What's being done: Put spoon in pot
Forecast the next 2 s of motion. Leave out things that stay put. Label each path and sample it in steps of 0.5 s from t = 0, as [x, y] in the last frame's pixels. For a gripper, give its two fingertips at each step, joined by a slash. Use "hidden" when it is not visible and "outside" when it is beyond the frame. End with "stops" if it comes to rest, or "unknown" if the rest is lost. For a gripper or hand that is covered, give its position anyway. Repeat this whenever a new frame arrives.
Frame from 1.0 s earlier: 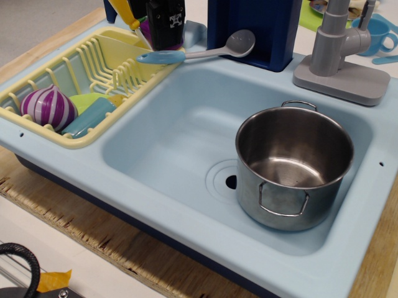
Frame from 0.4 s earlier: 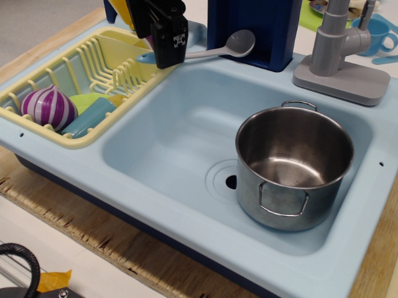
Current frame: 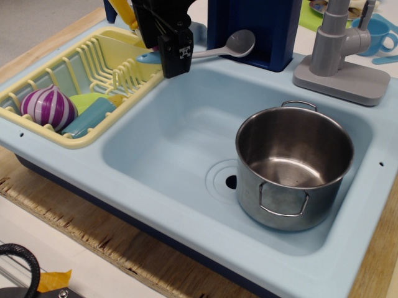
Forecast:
gray spoon with blue handle: [201, 52] [201, 52] [201, 53] [195, 53] [182, 58]
black robot gripper: [177, 74]/[152, 46] [184, 75]/[162, 51] [179, 74]/[166, 58] [170, 71]/[162, 61] [150, 71]/[147, 61]

